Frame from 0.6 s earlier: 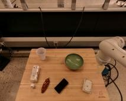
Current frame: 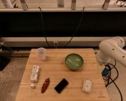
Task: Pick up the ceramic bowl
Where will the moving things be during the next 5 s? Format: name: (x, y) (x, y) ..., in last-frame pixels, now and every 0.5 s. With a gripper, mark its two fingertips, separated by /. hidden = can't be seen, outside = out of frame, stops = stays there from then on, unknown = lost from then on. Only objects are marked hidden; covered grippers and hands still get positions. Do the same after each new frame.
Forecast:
robot's right gripper: (99, 73)/(95, 59) (99, 73)/(95, 59) (98, 73)/(94, 59) (94, 70)/(89, 57) (91, 70)/(85, 57) (88, 71)/(81, 59) (87, 72)/(80, 61) (87, 74)/(79, 63) (87, 75)/(79, 64) (87, 76)/(80, 65) (87, 76)/(81, 66)

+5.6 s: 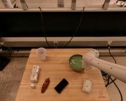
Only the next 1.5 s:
green ceramic bowl: (78, 63) (80, 63) (80, 62) (80, 60)
robot's right gripper: (86, 73)/(83, 70) (86, 69)/(85, 69) (86, 67)/(86, 67) (87, 66)/(86, 65)

